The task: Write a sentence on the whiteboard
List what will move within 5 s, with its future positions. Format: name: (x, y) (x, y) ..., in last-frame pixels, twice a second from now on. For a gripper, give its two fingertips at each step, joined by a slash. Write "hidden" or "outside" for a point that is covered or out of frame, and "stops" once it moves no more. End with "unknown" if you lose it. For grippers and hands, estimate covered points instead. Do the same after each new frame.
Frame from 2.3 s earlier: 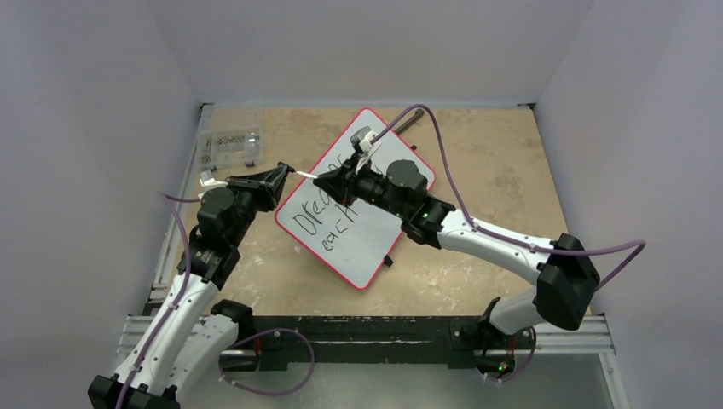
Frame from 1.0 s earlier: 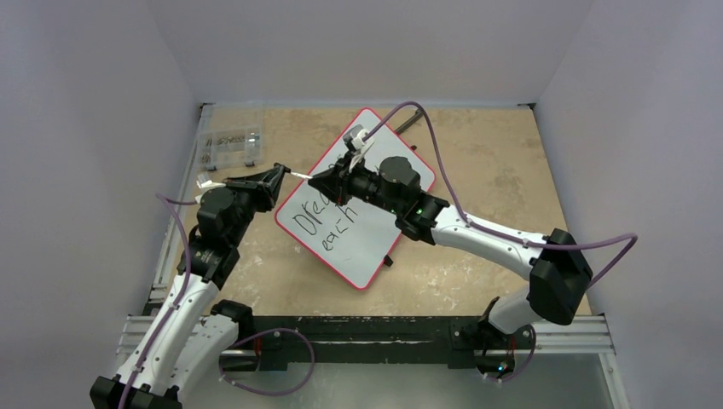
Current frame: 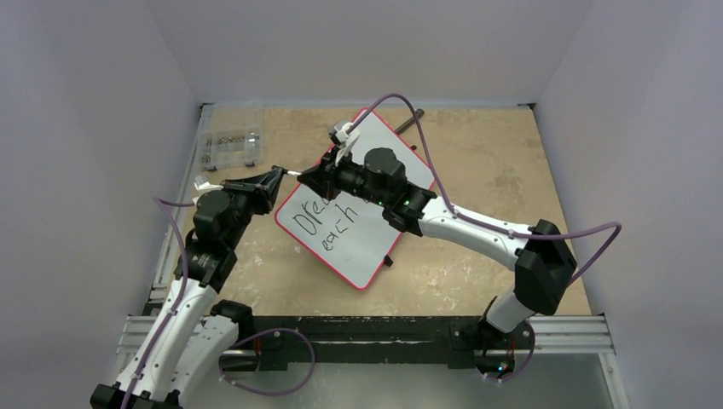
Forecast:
white marker with black cap: (298, 174) (290, 169) (280, 157) (265, 140) (259, 137) (265, 148) (282, 157) (299, 154) stops
robot's left gripper: (281, 171)/(281, 170) (273, 168)/(273, 167) (267, 158)/(266, 156) (254, 142)/(253, 141) (263, 140)/(262, 140) (268, 156)/(270, 155) (283, 172)/(287, 172) (297, 166)/(298, 166) (297, 157)/(297, 156) stops
robot's right gripper: (300, 175)/(302, 173) (288, 171)/(290, 170) (278, 160)/(279, 158) (264, 146)/(265, 144) (256, 139)/(256, 137) (264, 152)/(264, 151) (285, 161)/(285, 160) (302, 156)/(303, 154) (304, 157)/(305, 156) (305, 159)/(306, 158) (305, 154)/(307, 152)

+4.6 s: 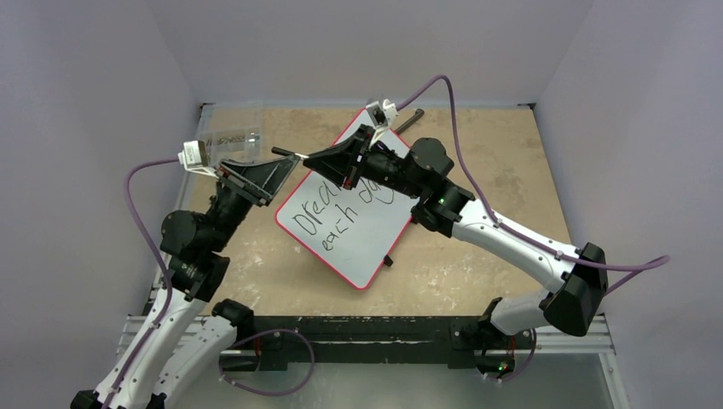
white marker with black cap: (304, 157) (304, 153) (303, 151) (297, 154) (272, 167) (239, 194) (251, 241) (270, 253) (274, 261) stops
robot's left gripper: (296, 155)/(297, 154) (300, 156)/(301, 154) (300, 148)/(300, 147) (298, 146)/(298, 146) (272, 154)/(272, 153) (229, 189)/(231, 188) (245, 229)/(247, 228) (265, 241)/(267, 241) (269, 251)/(271, 250) (261, 250)/(278, 242) (235, 231)/(270, 216)
robot's right gripper: (305, 159)/(306, 157) (305, 154)/(307, 152) (304, 154)/(305, 152) (299, 162)/(306, 151) (310, 173)/(331, 150) (329, 181)/(355, 160) (336, 192)/(362, 172) (356, 197)/(383, 178) (362, 200)/(391, 182) stops

